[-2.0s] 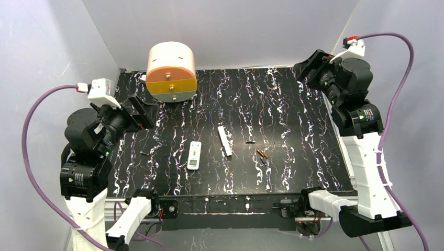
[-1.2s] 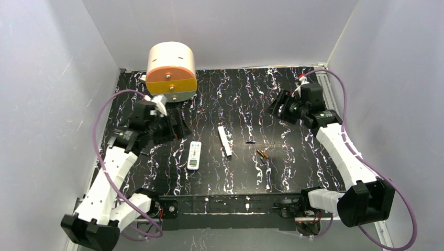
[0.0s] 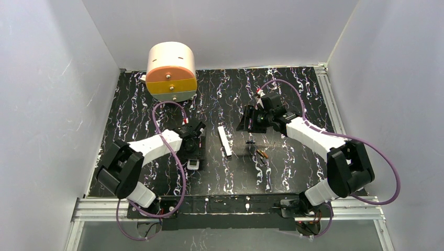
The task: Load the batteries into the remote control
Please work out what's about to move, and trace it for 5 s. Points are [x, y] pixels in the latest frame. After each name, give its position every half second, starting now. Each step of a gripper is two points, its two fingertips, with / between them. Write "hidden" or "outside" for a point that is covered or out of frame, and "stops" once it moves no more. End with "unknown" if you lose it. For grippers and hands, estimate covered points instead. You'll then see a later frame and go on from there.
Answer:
white remote control: [194, 155] [202, 150] [209, 137] [216, 123] [217, 120] [216, 123] [215, 125] [216, 124] [222, 120] [227, 131] [227, 136]
small white battery cover: hidden hidden hidden hidden hidden hidden hidden [224, 123] [229, 120] [234, 133] [233, 138]
robot's left gripper: [189, 160]/[202, 160] [196, 158]/[204, 159] [209, 134]/[214, 133] [216, 128]/[218, 125] [216, 126]/[219, 120] [210, 130]/[219, 132] [209, 128]/[216, 130] [214, 129]/[215, 129] [221, 118]/[223, 117] [226, 130]/[227, 129] [225, 134]/[227, 132]
robot's right gripper: [237, 128]/[248, 130] [236, 127]/[247, 130] [222, 114]/[230, 121] [216, 108]/[219, 114] [214, 107]/[214, 113] [215, 110]/[218, 120] [216, 117]/[219, 128] [216, 117]/[220, 131] [242, 115]/[249, 123] [240, 127]/[246, 130] [235, 131]/[241, 134]

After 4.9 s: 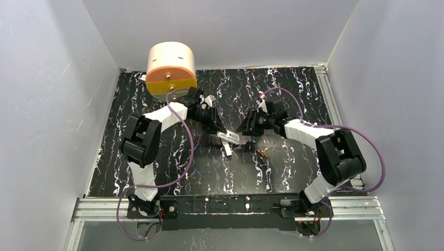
robot's right gripper: [236, 130]/[242, 133] [231, 133]/[238, 136] [231, 133]/[239, 137] [232, 134]/[237, 137] [232, 132]/[235, 136] [229, 123]/[230, 127] [238, 133]/[243, 137] [238, 139]/[243, 143] [239, 140]/[242, 142] [239, 139]/[242, 141] [238, 137]/[241, 139]

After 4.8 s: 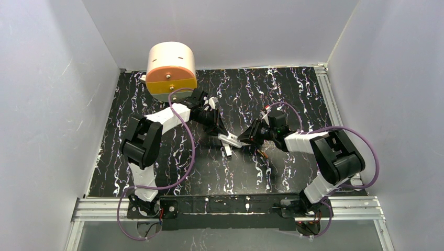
white remote control: [230, 139] [230, 139] [230, 139] [228, 138] [226, 137] [225, 138] [222, 136] [223, 132] [221, 137] [220, 136] [219, 121]
small white battery cover: [236, 142] [236, 142] [236, 142] [234, 141] [232, 139] [232, 132] [240, 127] [241, 126] hidden hidden hidden
robot's left gripper: [225, 136]/[228, 135] [225, 136]/[228, 135] [225, 136]/[227, 135] [224, 136]/[226, 134] [221, 135]/[224, 134] [220, 136]/[223, 135] [218, 133]/[222, 132] [221, 127]/[223, 127] [220, 134]/[221, 136] [218, 139]/[218, 140] [220, 124]/[222, 132]
robot's right gripper: [238, 137]/[241, 139] [237, 136]/[241, 139] [237, 137]/[241, 140] [235, 136]/[238, 139] [236, 133]/[237, 137] [237, 125]/[238, 128] [240, 123]/[243, 126] [236, 123]/[244, 124] [225, 154]/[228, 145] [224, 155]/[223, 152] [218, 132]/[218, 129]

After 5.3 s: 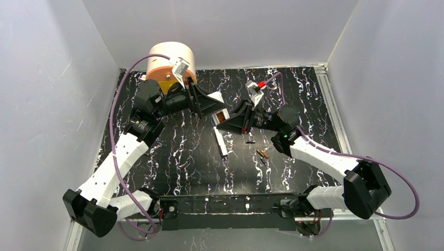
white remote control: [219, 109] [220, 107] [217, 108] [211, 113] [206, 120] [202, 127] [201, 128] [201, 128] [202, 128] [211, 130] [217, 126]
robot's left gripper: [221, 100]/[225, 104] [223, 99]/[225, 101] [222, 97]/[223, 98] [208, 103]/[211, 104] [206, 115]/[208, 115] [206, 119]/[208, 119] [204, 118]/[207, 119] [204, 119]/[207, 119] [205, 119]/[207, 120] [216, 121]/[218, 121] [220, 118]/[222, 117]
robot's right gripper: [217, 125]/[216, 123] [218, 124]/[217, 122] [220, 125]/[218, 119] [232, 108]/[242, 109] [250, 136]/[259, 138] [247, 139]/[253, 142] [247, 137]/[252, 141] [250, 140]/[255, 143] [250, 139]/[252, 140] [249, 125]/[251, 125] [229, 124]/[231, 123]

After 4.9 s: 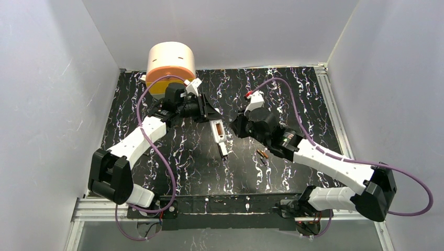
white remote control: [217, 126] [217, 128] [218, 129] [218, 129] [218, 127] [220, 117] [218, 106] [217, 104] [219, 104] [219, 105] [219, 108]
black battery: hidden hidden [221, 131] [221, 131] [221, 130] [223, 120] [221, 108] [221, 106] [222, 106] [223, 107] [221, 110]
robot's left gripper: [220, 118]/[222, 117] [221, 121]/[222, 119] [221, 121]/[223, 119] [222, 121]/[223, 119] [222, 121]/[223, 119] [222, 108]/[223, 106] [220, 97]/[221, 95] [218, 95]/[220, 93] [219, 94]/[221, 92] [220, 95]/[222, 93] [220, 100]/[221, 98]
robot's right gripper: [231, 124]/[233, 123] [220, 126]/[222, 126] [219, 127]/[221, 127] [220, 128]/[224, 127] [218, 129]/[228, 126] [233, 99]/[243, 109] [229, 98]/[231, 114] [228, 99]/[229, 116] [224, 100]/[226, 117] [221, 97]/[221, 114] [220, 101]/[220, 115]

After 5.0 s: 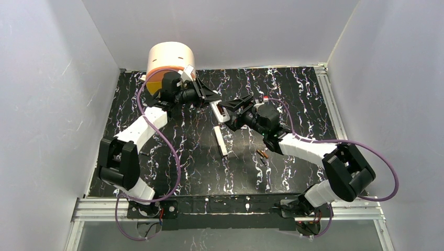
white remote control: [219, 108] [218, 108] [218, 108] [219, 109] [218, 113] [216, 116] [216, 116] [216, 116] [214, 118] [210, 123] [207, 126]
black battery: [221, 110] [221, 111] [221, 111] [221, 112] [220, 116] [219, 119] [218, 120] [218, 119] [216, 122] [212, 127] [210, 130]
robot's left gripper: [220, 100]/[221, 98] [219, 99]/[220, 97] [219, 99]/[220, 97] [219, 98]/[220, 97] [221, 103]/[222, 102] [221, 107]/[221, 106] [220, 107]/[221, 106] [220, 107]/[221, 106] [218, 108]/[219, 107] [212, 113]/[214, 112] [212, 117]/[213, 117]
robot's right gripper: [220, 101]/[220, 115] [218, 101]/[217, 115] [217, 103]/[216, 115] [217, 101]/[215, 115] [220, 113]/[224, 120] [219, 119]/[225, 119] [217, 119]/[225, 119] [218, 118]/[223, 119] [216, 119]/[226, 120] [238, 112]/[249, 111] [256, 147]/[268, 146]

